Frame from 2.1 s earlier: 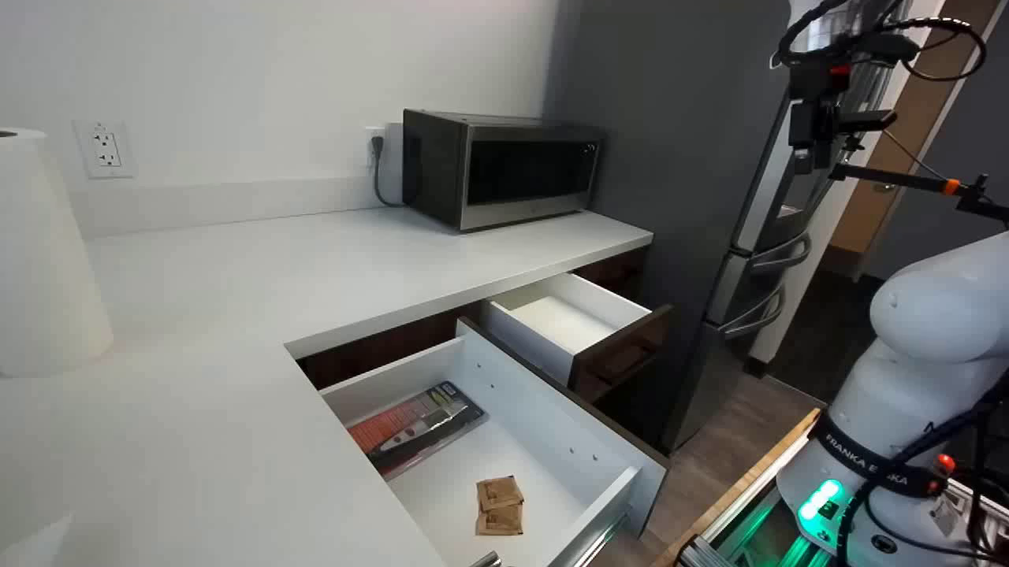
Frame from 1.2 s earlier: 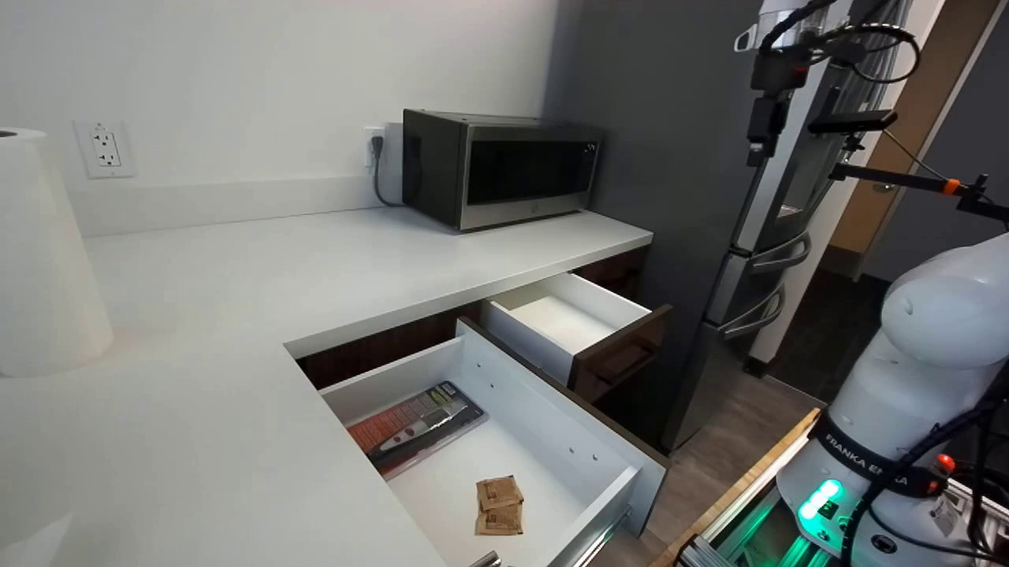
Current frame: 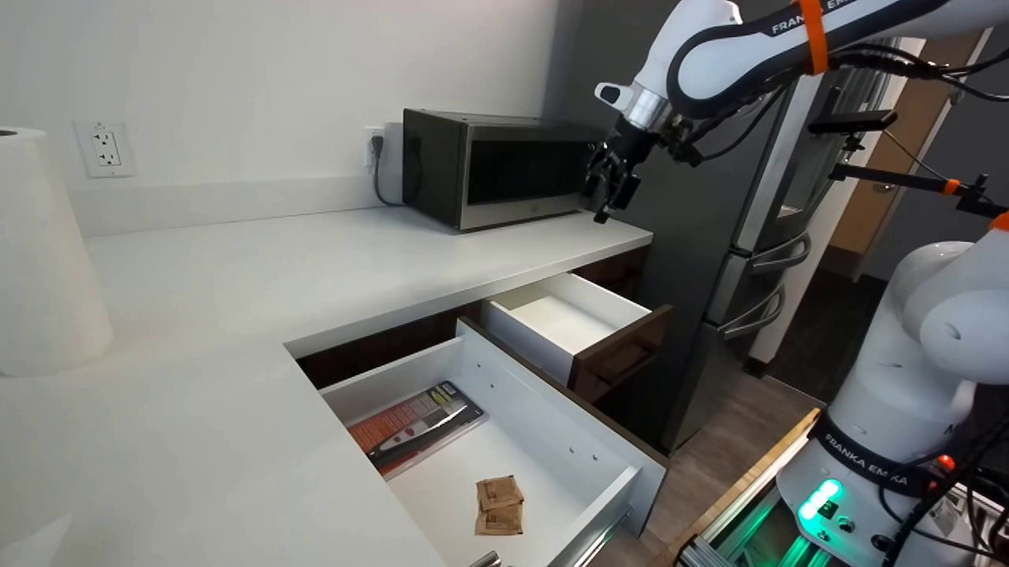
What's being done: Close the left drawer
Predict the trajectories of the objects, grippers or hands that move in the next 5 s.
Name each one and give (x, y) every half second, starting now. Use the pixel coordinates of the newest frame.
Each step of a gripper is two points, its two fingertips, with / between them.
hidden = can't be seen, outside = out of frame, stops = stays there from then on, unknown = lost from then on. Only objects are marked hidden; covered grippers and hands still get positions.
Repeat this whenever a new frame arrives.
wide white drawer with dark brown front: (470, 452) (470, 452) (470, 452) (470, 452) (470, 452) (470, 452) (461, 458) (452, 463) (443, 469) (407, 490) (371, 509)
gripper: (585, 197)/(599, 221) (546, 243)/(573, 266) (538, 255)/(567, 276) (535, 268)/(565, 289) (521, 302)/(540, 320) (510, 325)/(514, 328) (502, 338)/(503, 338) (491, 340)/(491, 340) (467, 348)/(467, 348) (429, 357)/(430, 357) (389, 362)/(390, 362)

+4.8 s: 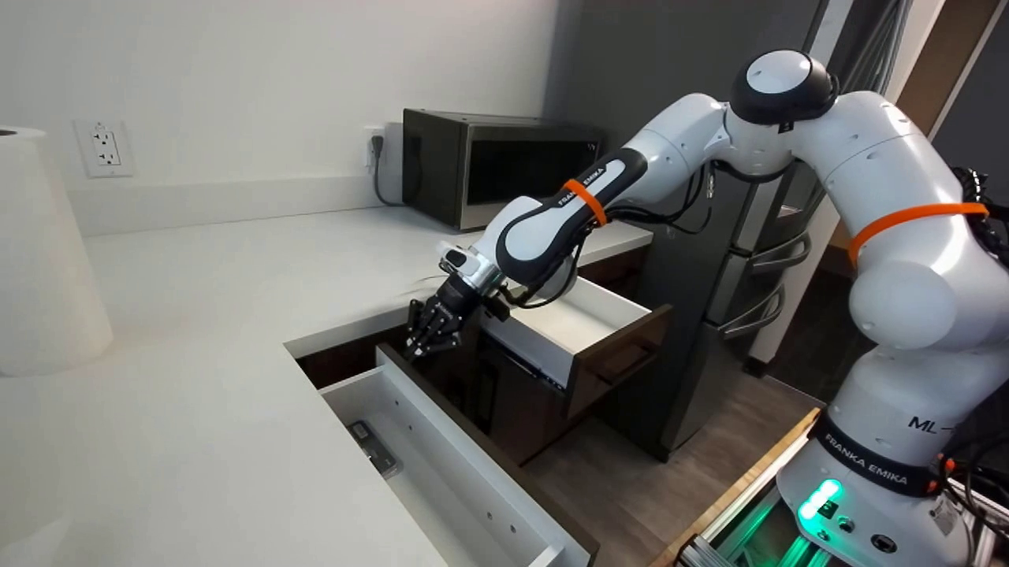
wide white drawer with dark brown front: (385, 502) (353, 518) (353, 518) (345, 523) (345, 523) (345, 523) (344, 523) (342, 524) hidden hidden hidden
gripper: (405, 362)/(406, 362) (371, 356)/(371, 357) (370, 358)/(370, 358) (379, 376)/(380, 377) (406, 403)/(407, 404) (441, 422)/(442, 422) (438, 425)/(438, 426) (399, 421)/(399, 421) (353, 427)/(353, 428) (323, 438)/(324, 439) (341, 447)/(341, 448)

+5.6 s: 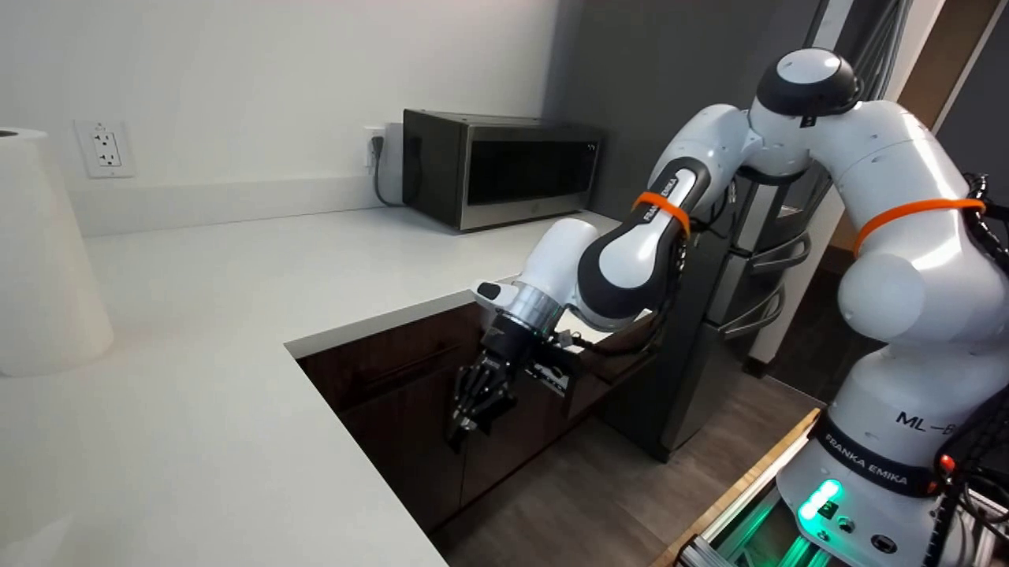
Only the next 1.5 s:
gripper: (451, 442)/(451, 442) (535, 405)/(543, 407) (607, 338)/(630, 332) (643, 311)/(669, 296)

